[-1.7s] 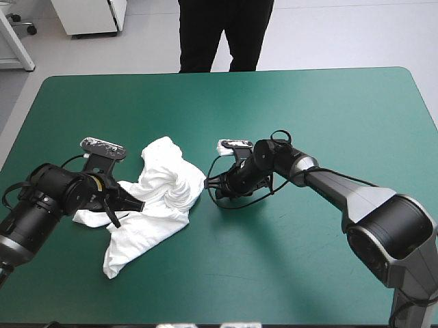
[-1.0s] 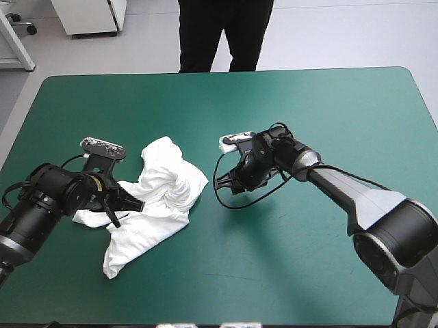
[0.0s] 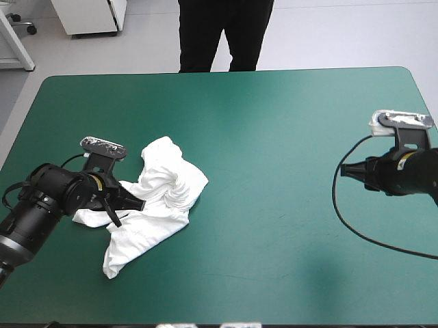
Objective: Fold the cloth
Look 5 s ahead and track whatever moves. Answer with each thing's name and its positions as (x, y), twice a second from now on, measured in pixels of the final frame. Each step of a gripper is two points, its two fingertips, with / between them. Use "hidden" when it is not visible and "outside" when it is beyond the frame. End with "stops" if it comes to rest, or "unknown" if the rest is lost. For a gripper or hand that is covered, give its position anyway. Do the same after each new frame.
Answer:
white t-shirt: (152, 205) (152, 205) (158, 207) (192, 218) (226, 229) (237, 232) (245, 234) stops
left gripper: (119, 197)/(130, 205) (143, 192)/(153, 198) (169, 190)/(178, 194) (205, 203)/(211, 206) (241, 216)/(244, 218) (250, 220)/(259, 224) (247, 218)/(261, 224) (196, 195)/(209, 200) (170, 207)/(182, 213) (172, 216)/(180, 221) (177, 219)/(180, 221)
right gripper: (365, 179)/(383, 182) (365, 186)/(384, 189) (366, 192)/(384, 195) (366, 192)/(385, 195) (367, 192)/(385, 195) (366, 192)/(385, 195) (365, 192)/(384, 195) (365, 191)/(383, 194) (365, 191)/(383, 194) (362, 193)/(381, 196) (359, 195)/(377, 197)

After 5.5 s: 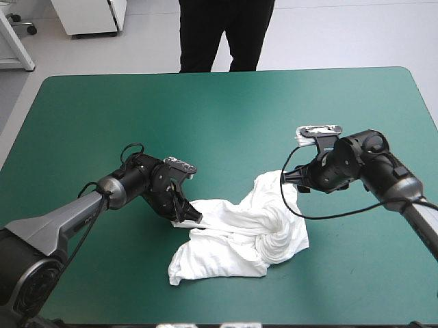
white t-shirt: (245, 234) (245, 234) (245, 234) (247, 223) (237, 180) (229, 155) (227, 163) (242, 189) (263, 221) stops
left gripper: (177, 219)/(180, 221) (177, 219)/(180, 221) (177, 219)/(180, 221) (173, 185)/(176, 187) (138, 124)/(140, 126) (114, 86)/(116, 89) outside outside (121, 133)/(124, 136) (149, 137)/(156, 139) (146, 136)/(161, 140)
right gripper: (300, 188)/(315, 189) (282, 190)/(297, 189) (282, 194)/(287, 194) (301, 178)/(304, 179) (339, 129)/(342, 132) (363, 98)/(365, 100) outside outside (366, 138)/(369, 140) (330, 138)/(338, 139) (322, 135)/(340, 136)

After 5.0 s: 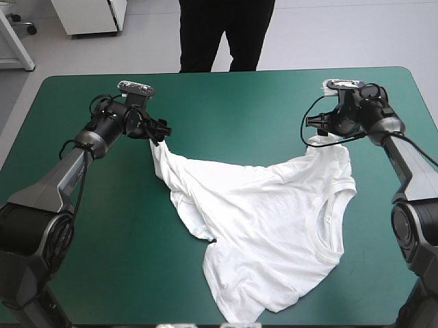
white t-shirt: (262, 223) (262, 223) (262, 223) (262, 223) (262, 223) (262, 223) (262, 223) (262, 223) (262, 223) (262, 222) (260, 213)
left gripper: (147, 137)/(162, 141) (123, 128)/(142, 131) (112, 132)/(133, 135) (138, 170)/(158, 175) (173, 215)/(190, 222) (205, 257)/(219, 265) (205, 261)/(215, 268) (210, 264)/(213, 266) (210, 264)/(213, 266) (212, 261)/(214, 263) (208, 240)/(210, 242)
right gripper: (321, 135)/(339, 136) (340, 131)/(359, 132) (356, 156)/(375, 158) (359, 165)/(378, 167) (360, 169)/(378, 171) (360, 172)/(378, 174) (360, 172)/(378, 174) (351, 172)/(368, 174) (346, 175)/(361, 177) (346, 181)/(354, 182) (348, 178)/(350, 179)

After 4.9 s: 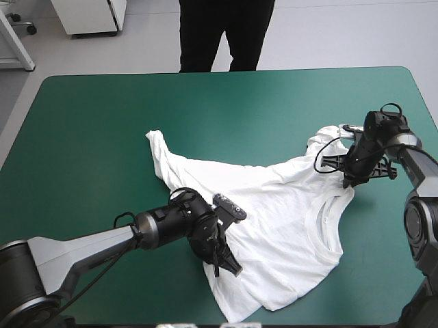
white t-shirt: (262, 221) (246, 164) (236, 112) (227, 80) (233, 117) (233, 171) (229, 184) (228, 189) stops
left gripper: (213, 258)/(216, 260) (169, 128)/(172, 131) (122, 46)/(125, 50) outside (35, 28)/(39, 32) (114, 94)/(117, 98) (150, 114)/(153, 117) (156, 125)/(160, 127) (155, 125)/(170, 126) (125, 122)/(144, 125) (107, 186)/(123, 192)
right gripper: (346, 186)/(348, 187) (360, 121)/(363, 123) (370, 55)/(372, 58) outside outside (366, 68)/(368, 71) (333, 100)/(338, 102) (319, 113)/(328, 117) (313, 112)/(326, 116) (320, 101)/(335, 105) (321, 126)/(336, 130)

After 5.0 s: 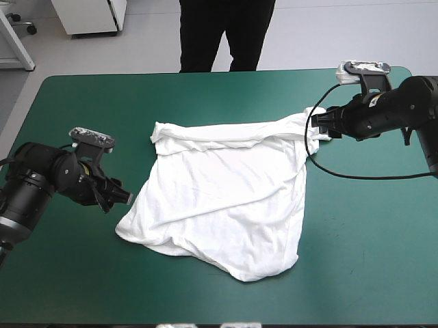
white t-shirt: (228, 191) (228, 191) (228, 191) (228, 191) (228, 191) (228, 191) (228, 191) (228, 191) (228, 183) (229, 152) (229, 106)
left gripper: (105, 192)/(122, 197) (115, 217)/(131, 222) (122, 229)/(134, 234) (131, 228)/(134, 230) (131, 228)/(134, 230) (131, 228)/(134, 230) (131, 228)/(134, 230) (131, 228)/(134, 230) (130, 214)/(133, 216) (123, 162)/(126, 164) (108, 81)/(111, 84)
right gripper: (321, 128)/(336, 133) (321, 129)/(336, 134) (320, 132)/(335, 136) (285, 175)/(302, 180) (278, 230)/(295, 234) (275, 258)/(292, 262) (275, 265)/(289, 268) (277, 265)/(284, 267) (286, 243)/(289, 244) (310, 168)/(313, 170) (340, 65)/(343, 68)

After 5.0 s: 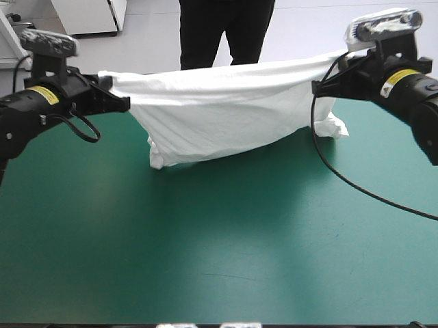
white t-shirt: (229, 106) (226, 88) (220, 111) (228, 88) (240, 55) (239, 104) (239, 147) (236, 170) (233, 192) (231, 197) (231, 198)
left gripper: (108, 80)/(111, 83) outside outside outside (151, 10)/(154, 13) (158, 119)/(161, 121) (140, 201)/(143, 203) (131, 233)/(134, 236) (123, 259)/(127, 262) (116, 218)/(135, 223) (131, 174)/(151, 178)
right gripper: (340, 64)/(343, 67) outside outside outside (316, 17)/(318, 19) (318, 114)/(321, 117) (329, 202)/(331, 204) (329, 231)/(332, 233) (329, 253)/(333, 256) (327, 215)/(345, 219) (325, 188)/(346, 192)

